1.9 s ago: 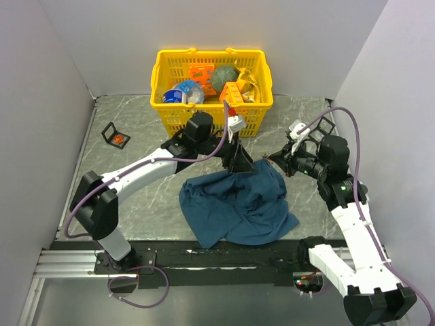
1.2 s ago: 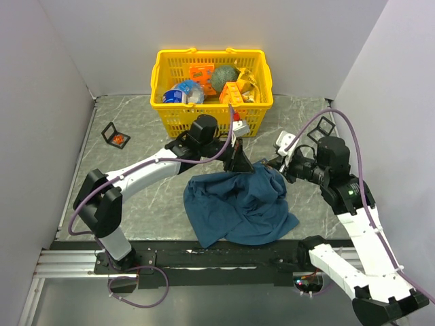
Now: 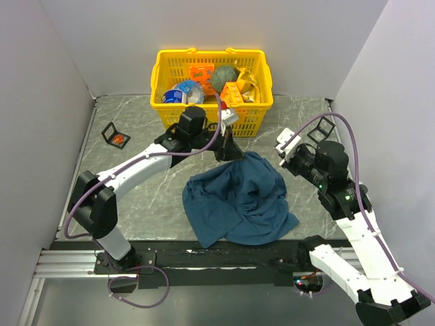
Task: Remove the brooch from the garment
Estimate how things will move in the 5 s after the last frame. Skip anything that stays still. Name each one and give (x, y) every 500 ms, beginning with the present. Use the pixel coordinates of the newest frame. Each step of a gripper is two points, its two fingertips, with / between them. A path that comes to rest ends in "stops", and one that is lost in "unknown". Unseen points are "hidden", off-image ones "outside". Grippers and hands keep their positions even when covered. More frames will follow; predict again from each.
gold brooch: hidden (261, 168) (260, 162) (262, 158) (263, 158) (264, 158) (264, 159) (264, 160) (264, 161) (263, 163) (261, 169)
robot's left gripper: (245, 157)/(245, 157) (235, 143)/(239, 150) (238, 148)/(237, 157) (242, 151)/(240, 161) (251, 157)/(249, 166) (254, 158)/(252, 166) (259, 159)/(258, 166) (263, 166)/(262, 169) (263, 166)/(263, 166) (263, 167)/(263, 167) (257, 175)/(257, 175)
robot's right gripper: (280, 151)/(280, 151) (266, 166)/(266, 166) (265, 160)/(265, 160) (268, 151)/(268, 151) (269, 153)/(269, 153) (269, 154)/(269, 154) (269, 155)/(269, 155) (269, 155)/(269, 155) (269, 156)/(269, 156) (268, 161)/(269, 156) (268, 171)/(269, 155)

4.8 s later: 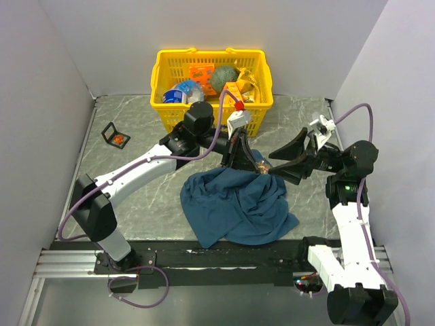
gold brooch: (262, 166) (258, 174) (257, 176) (258, 176) (259, 174) (259, 172) (259, 172) (258, 171) (257, 169) stops
robot's left gripper: (260, 171)/(260, 171) (255, 179)/(255, 179) (255, 180)/(255, 180) (255, 180)/(255, 180) (257, 178)/(257, 178) (258, 177)/(258, 177) (258, 178)/(258, 178) (257, 177)/(257, 177) (257, 176)/(257, 176) stops
robot's right gripper: (269, 169)/(269, 154) (265, 183)/(265, 162) (260, 192)/(258, 171) (256, 183)/(256, 168) (257, 187)/(257, 172) (256, 179)/(257, 170) (256, 177)/(257, 171) (256, 175)/(257, 171) (256, 172)/(256, 170) (256, 169)/(256, 167) (257, 168)/(257, 167)

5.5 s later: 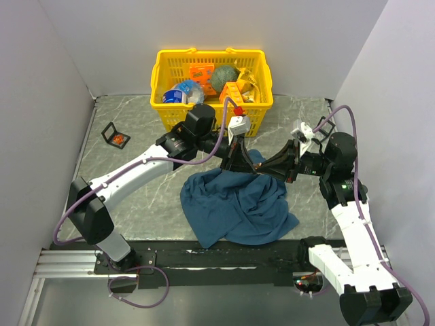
robot's left gripper: (257, 172)/(257, 172) (257, 170)/(257, 170) (257, 168)/(257, 168) (256, 167)/(256, 167) (250, 158)/(250, 158) (249, 164)/(249, 164) (250, 165)/(250, 165) (250, 165)/(250, 165) stops
robot's right gripper: (257, 167)/(258, 166) (258, 166)/(258, 165) (258, 165)/(258, 164) (258, 166)/(259, 163) (259, 171)/(260, 163) (261, 165)/(262, 160) (260, 160)/(260, 156) (259, 161)/(260, 157) (258, 161)/(258, 158) (257, 163)/(257, 161) (257, 164)/(257, 162)

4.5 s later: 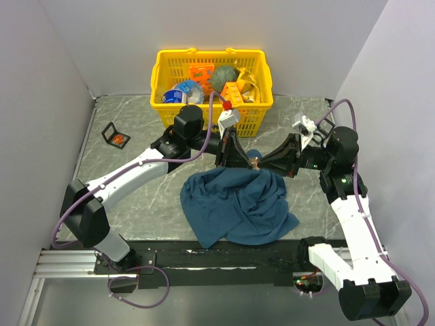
gold brooch: (255, 163) (255, 163) (256, 164) (256, 163) (269, 151) (289, 134) hidden hidden hidden hidden hidden
robot's left gripper: (253, 167)/(253, 167) (253, 167)/(253, 167) (253, 167)/(253, 167) (253, 167)/(253, 167) (244, 150)/(245, 166) (227, 151)/(231, 172) (215, 154)/(219, 178) (215, 155)/(219, 178) (216, 156)/(221, 177) stops
robot's right gripper: (257, 163)/(257, 161) (257, 164)/(257, 162) (259, 163)/(259, 161) (259, 162)/(259, 162) (268, 148)/(268, 148) (300, 132)/(300, 132) (309, 133)/(309, 133) (318, 134)/(318, 134) (318, 134)/(318, 134) (320, 128)/(320, 128) (320, 130)/(320, 130)

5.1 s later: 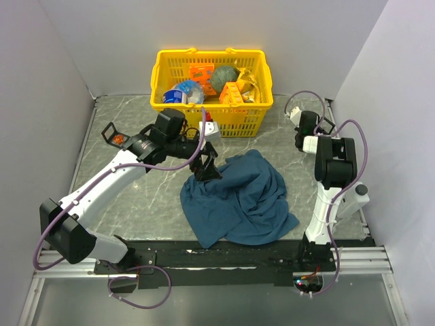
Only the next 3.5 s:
robot's left gripper: (217, 156)/(222, 176) (218, 155)/(223, 175) (218, 156)/(223, 176) (218, 155)/(223, 176) (218, 154)/(223, 175) (218, 154)/(222, 174) (218, 154)/(222, 174) (209, 146)/(216, 166)
robot's right gripper: (320, 130)/(320, 130) (320, 130)/(320, 130) (320, 131)/(321, 130) (320, 131)/(322, 130) (319, 135)/(322, 132) (315, 137)/(318, 134) (313, 137)/(318, 132) (304, 127)/(325, 114)

